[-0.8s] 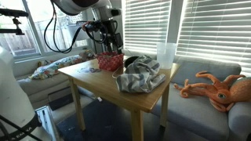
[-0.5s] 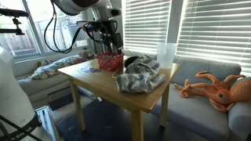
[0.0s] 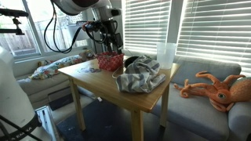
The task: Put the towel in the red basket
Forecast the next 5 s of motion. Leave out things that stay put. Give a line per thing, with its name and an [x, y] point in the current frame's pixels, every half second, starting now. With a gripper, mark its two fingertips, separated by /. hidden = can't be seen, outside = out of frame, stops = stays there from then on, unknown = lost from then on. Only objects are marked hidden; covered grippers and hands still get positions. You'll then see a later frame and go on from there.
grey and white striped towel: [140, 76] [140, 76] [140, 76] [141, 76] [141, 77] [142, 77] [145, 72] [145, 64] [130, 44] [117, 29] [113, 40]
gripper: [120, 54]/[111, 52] [123, 55]/[115, 52] [136, 64]/[129, 59] [143, 77]/[136, 69] [143, 85]/[136, 76] [142, 83]/[138, 79] [142, 80]/[141, 79] [148, 61]/[147, 60] [134, 33]/[133, 32] [117, 27]/[115, 26] [114, 38]/[113, 37]

